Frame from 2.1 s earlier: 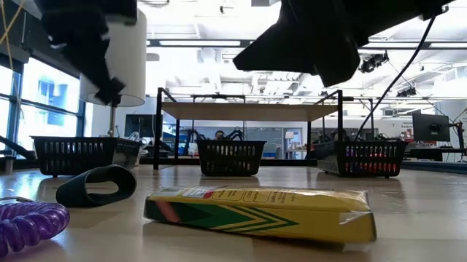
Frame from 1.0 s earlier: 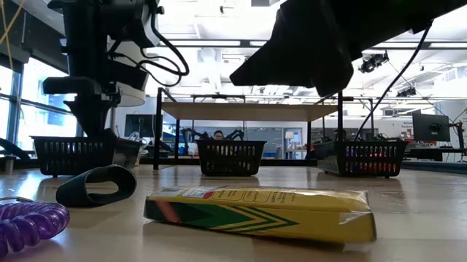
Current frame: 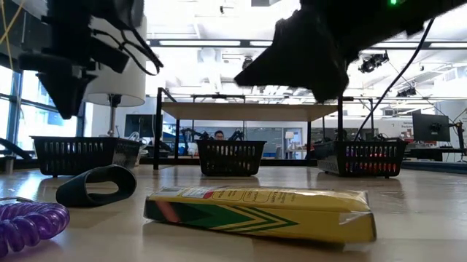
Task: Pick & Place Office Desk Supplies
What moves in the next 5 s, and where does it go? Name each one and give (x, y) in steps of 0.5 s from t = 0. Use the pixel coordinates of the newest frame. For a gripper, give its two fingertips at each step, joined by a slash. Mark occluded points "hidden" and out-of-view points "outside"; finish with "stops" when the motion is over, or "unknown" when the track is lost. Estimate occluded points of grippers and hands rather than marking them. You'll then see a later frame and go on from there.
yellow and green crayon box: (260, 213) (260, 213) (260, 213) (260, 213) (260, 213) (260, 213) (258, 211) (255, 207) (242, 185) (227, 157) (212, 130)
robot's left gripper: (74, 114)/(69, 118) (43, 108)/(32, 111) (21, 62)/outside outside (4, 28)/outside (57, 61)/(30, 50) (65, 58)/(39, 45) (57, 54)/(28, 39) (57, 54)/(28, 39) (57, 53)/(28, 38) (95, 56)/(75, 46)
robot's right gripper: (238, 81)/(248, 71) outside outside outside outside outside/(361, 24) (345, 186)/(303, 158) (286, 204)/(266, 178) outside/(261, 213) (265, 241)/(258, 216) (248, 152)/(244, 139)

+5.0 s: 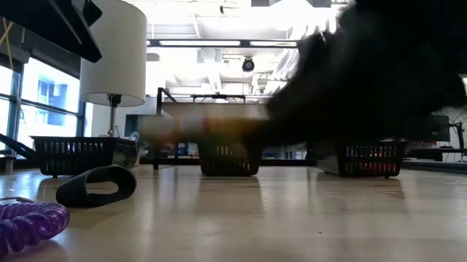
yellow and green crayon box: (212, 130) (222, 118) (231, 116) (234, 140) (232, 143) stops
robot's left gripper: (95, 56)/(75, 46) (67, 47)/(39, 32) (25, 32)/outside (42, 37)/(2, 16) (54, 31)/(19, 8) (102, 49)/(77, 25) (125, 68)/(102, 27) (123, 128)/(72, 134) (127, 151)/(53, 179) (130, 172)/(57, 204) (127, 184)/(61, 217)
robot's right gripper: (248, 152)/(244, 139) (224, 64)/(234, 69) (227, 113)/(237, 117) (224, 117)/(242, 124) (228, 33)/(242, 53) outside/(277, 21) outside/(299, 12) outside/(289, 1) outside stops

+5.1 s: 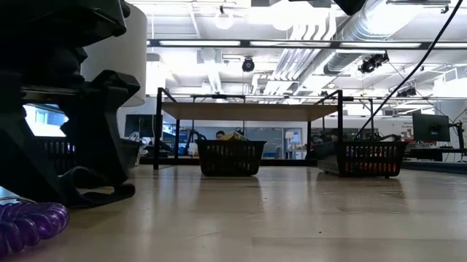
dark strap loop: (94, 188) (110, 148) (114, 113) (78, 104) (83, 114) hidden hidden hidden hidden hidden hidden
robot's left gripper: (122, 187)/(64, 215) (101, 197)/(99, 198) (119, 81)/(119, 81) (86, 97)/(86, 97) (89, 111)/(91, 112) (95, 110)/(100, 113) (75, 112)/(77, 112) (26, 89)/(13, 79) outside outside outside
robot's right gripper: outside outside outside/(290, 15) outside/(287, 14) outside/(287, 13) outside/(290, 11) outside/(292, 15) outside/(282, 4) outside outside outside

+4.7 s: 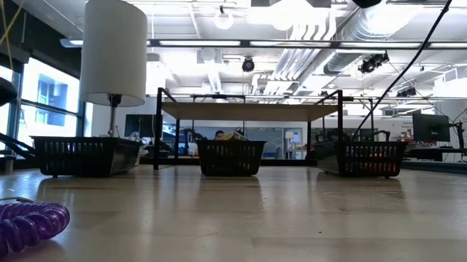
purple coil keychain: (22, 226) (23, 226) (45, 221) (98, 211) (169, 164) hidden hidden hidden hidden (231, 71) (304, 87)
robot's left gripper: outside outside (44, 261)/outside outside (128, 172)/(126, 174) outside outside outside outside outside outside
robot's right gripper: outside outside outside outside outside outside outside outside outside (219, 34)/(219, 35) (301, 84)/(301, 84)

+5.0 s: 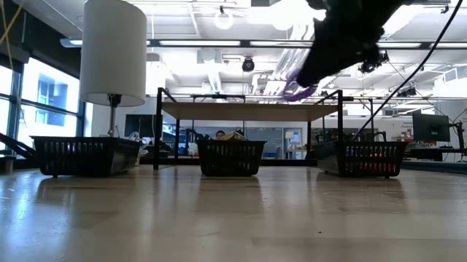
purple coil keychain: (301, 85) (346, 111) hidden hidden hidden hidden hidden hidden hidden hidden hidden
robot's left gripper: outside outside outside outside outside outside outside (102, 10)/(102, 10) (107, 17)/(107, 17) (111, 42)/(111, 42) (103, 57)/(103, 57)
robot's right gripper: (297, 86)/(298, 86) (354, 97)/(354, 97) (351, 137)/(354, 136) (335, 122)/(350, 118) (320, 55)/(325, 56) (359, 22)/(359, 22) outside outside outside (395, 44)/(395, 44) (392, 57)/(392, 57)

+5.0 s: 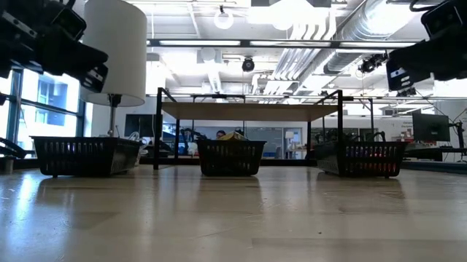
black plastic basket: (87, 156) (87, 156) (87, 156) (87, 156) (87, 156) (87, 156) (87, 156) (87, 156) (109, 118) (161, 50) (198, 78)
robot's left gripper: (104, 58)/(104, 58) (119, 65)/(119, 65) (126, 92)/(126, 92) (118, 96)/(118, 96) (90, 116)/(90, 116) (87, 123)/(84, 123) (104, 129)/(90, 131) (95, 158)/(84, 164) (105, 139)/(105, 139) (167, 48)/(167, 48) (206, 72)/(206, 72)

